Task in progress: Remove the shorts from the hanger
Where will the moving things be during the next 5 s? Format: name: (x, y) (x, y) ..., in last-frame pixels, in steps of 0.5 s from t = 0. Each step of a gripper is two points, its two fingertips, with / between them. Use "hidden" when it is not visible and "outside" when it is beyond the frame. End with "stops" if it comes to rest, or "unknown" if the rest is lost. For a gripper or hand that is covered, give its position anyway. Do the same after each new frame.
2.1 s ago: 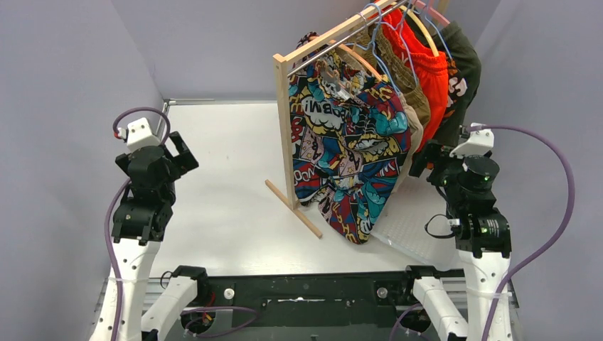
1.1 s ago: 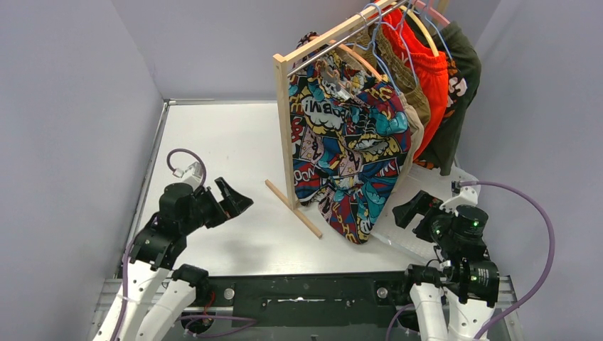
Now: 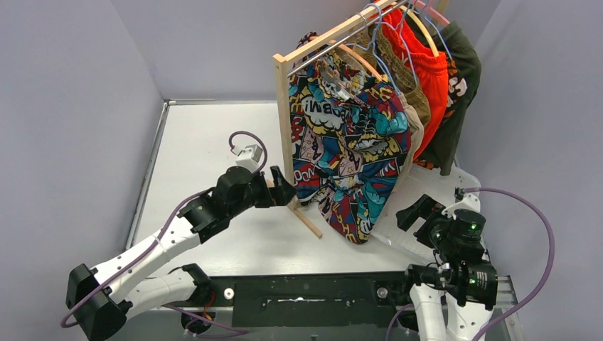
comic-print shorts: (347, 141) (343, 139) (320, 126) (292, 114) (281, 108) (282, 107) (280, 103) stops
orange plastic hanger: (347, 59) (343, 56) (318, 43) (285, 32) (272, 26) (276, 23) (274, 19) (278, 13) stops
wooden clothes rack with hanging clothes: (367, 111) (364, 108) (344, 98) (324, 89) (316, 85) (317, 83) (317, 80) (321, 75) stops
white plastic basket: (424, 210) (424, 210) (424, 210) (424, 210) (424, 210) (424, 210) (424, 210) (426, 210) (432, 209) (435, 208) (440, 207)
robot's left gripper: (272, 189)/(295, 189) (265, 172)/(289, 168) (234, 154)/(257, 145) (206, 134)/(227, 122) (209, 176)/(228, 162) (224, 174)/(241, 163) (219, 149)/(231, 141) (217, 145)/(230, 136) (207, 164)/(220, 152) (215, 182)/(231, 172) (213, 193)/(231, 183)
robot's right gripper: (399, 212)/(424, 226) (401, 213)/(426, 228) (402, 215)/(427, 229) (402, 218)/(428, 232) (397, 221)/(422, 235) (389, 224)/(412, 238) (381, 215)/(403, 229) (371, 219)/(396, 228) (384, 215)/(413, 222) (376, 194)/(406, 205) (359, 213)/(386, 222)

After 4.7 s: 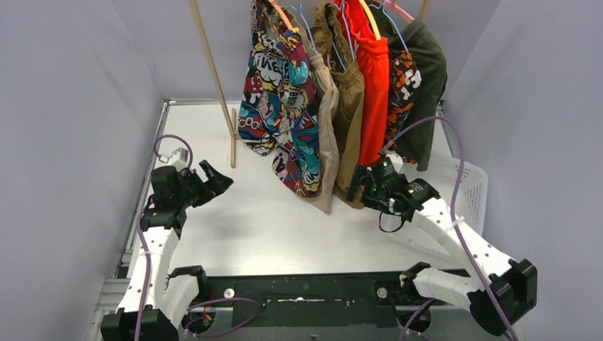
white plastic basket: (436, 207) (444, 207) (449, 207) (454, 207) (458, 206) stops
robot's left gripper: (213, 189)/(231, 180) (216, 195)/(233, 182) (232, 179)/(247, 165) (236, 172)/(247, 157) (233, 162)/(242, 148) (226, 171)/(237, 157) (196, 176)/(216, 164) (197, 185)/(219, 176) (198, 189)/(220, 179) stops
robot's right gripper: (349, 196)/(375, 204) (367, 211)/(394, 221) (353, 204)/(380, 213) (379, 217)/(407, 228) (367, 206)/(394, 217) (350, 198)/(376, 205) (309, 170)/(333, 165) (301, 104)/(329, 100) (294, 69)/(309, 66) (289, 67)/(299, 63) (286, 53)/(288, 52)

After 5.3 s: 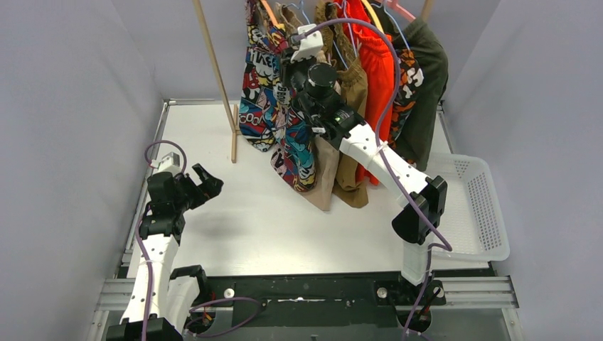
comic-print shorts: (276, 97) (270, 94) (274, 100) (277, 123) (283, 162) (284, 177) (283, 179) (280, 180) (278, 180) stops
orange plastic hanger: (269, 11) (266, 10) (264, 20) (261, 67) (273, 145) (275, 185) (274, 188) (270, 190) (266, 192) (262, 194) (260, 192)
robot's left gripper: (200, 192)/(221, 181) (200, 192)/(221, 181) (200, 192)/(221, 181) (199, 191)/(220, 181) (196, 189)/(218, 179) (213, 187)/(235, 183) (233, 184)/(251, 187) (238, 174)/(253, 173) (248, 173)/(260, 177) (249, 179)/(257, 180) (258, 175)/(260, 175)
robot's right gripper: (281, 53)/(284, 52) (277, 52)/(280, 52) (281, 65)/(283, 64) (292, 106)/(294, 105) (308, 176)/(310, 174) (310, 205)/(312, 204) (306, 209)/(308, 209) (298, 201)/(299, 200) (297, 217)/(298, 216) (291, 217)/(292, 216) (292, 216)/(293, 215)

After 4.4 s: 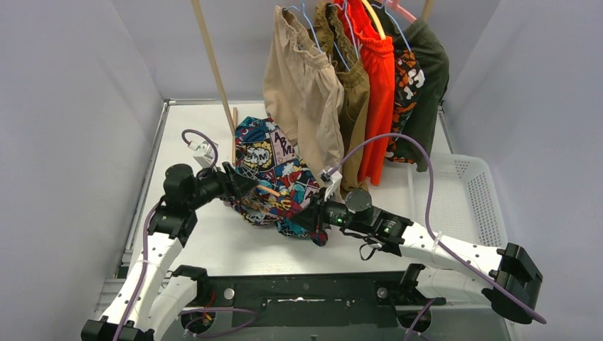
comic-print shorts: (277, 181) (275, 180) (272, 180) (264, 183) (258, 189) (256, 200) (261, 205) (268, 208) (268, 213) stops
orange plastic hanger: (263, 194) (261, 193) (257, 190) (248, 185) (243, 198) (247, 209) (263, 206) (273, 206) (276, 212) (273, 218) (269, 222)
robot's left gripper: (247, 179)/(257, 180) (257, 175)/(260, 175) (255, 175)/(255, 175) (244, 167)/(244, 167) (235, 181)/(235, 181) (234, 194)/(234, 194) (227, 187)/(227, 187) (233, 187)/(233, 187) (241, 192)/(241, 192) (243, 196)/(243, 196) (245, 198)/(245, 198)
robot's right gripper: (292, 217)/(293, 216) (291, 216)/(293, 215) (292, 201)/(301, 195) (276, 196)/(287, 189) (273, 198)/(276, 196) (281, 203)/(282, 202) (313, 201)/(314, 201) (332, 209)/(333, 209) (326, 207)/(336, 206) (310, 211)/(325, 206) (289, 231)/(297, 228)

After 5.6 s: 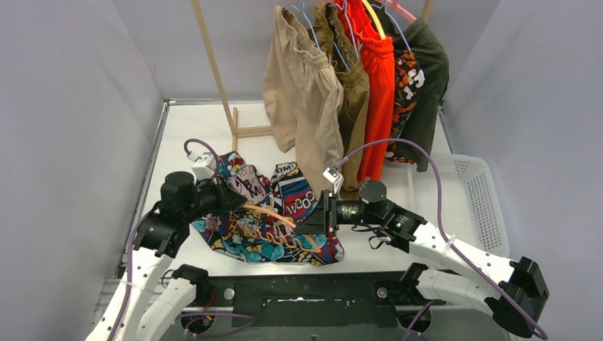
orange plastic hanger: (267, 226) (268, 223) (274, 220) (282, 213) (292, 201) (303, 188) (299, 187) (295, 188) (294, 186) (292, 183) (288, 186)
robot's left gripper: (245, 197)/(245, 197) (241, 193)/(241, 193) (240, 193)/(252, 193) (246, 195)/(261, 201) (216, 186)/(237, 189) (218, 188)/(238, 189) (246, 169)/(259, 167) (272, 168)/(279, 167) (278, 162)/(278, 162) (275, 144)/(276, 144) (277, 150)/(277, 150)
robot's right gripper: (295, 230)/(297, 230) (295, 232)/(295, 232) (298, 228)/(298, 228) (312, 224)/(312, 223) (316, 218)/(317, 217) (325, 202)/(325, 202) (305, 204)/(306, 204) (306, 205)/(306, 205) (306, 207)/(307, 207) (307, 208)/(315, 203) (296, 224)/(297, 222)

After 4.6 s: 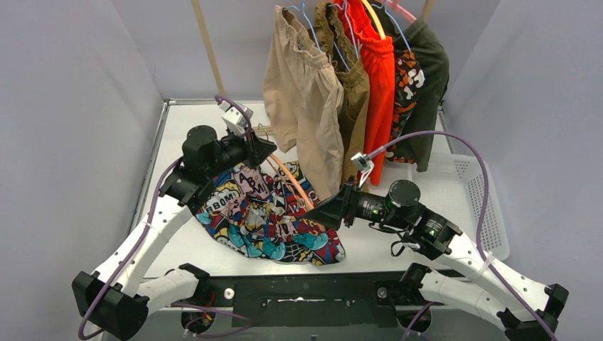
orange plastic hanger: (291, 184) (286, 187) (282, 191) (274, 178) (259, 135) (240, 75) (228, 55) (227, 52) (226, 51) (232, 39) (241, 40)
robot's left gripper: (275, 144)/(275, 145) (277, 150)/(277, 151) (274, 149)/(274, 149) (241, 150)/(262, 162) (207, 179)/(231, 186) (207, 192)/(231, 193) (203, 191)/(226, 191) (208, 192)/(231, 192) stops
robot's right gripper: (305, 213)/(312, 208) (293, 226)/(294, 225) (285, 227)/(285, 227) (276, 215)/(276, 214) (254, 175)/(254, 175) (222, 109)/(223, 109) (202, 82)/(203, 83) (205, 78)/(206, 78) (200, 86)/(200, 86) (207, 67)/(207, 67) (218, 63)/(218, 63)

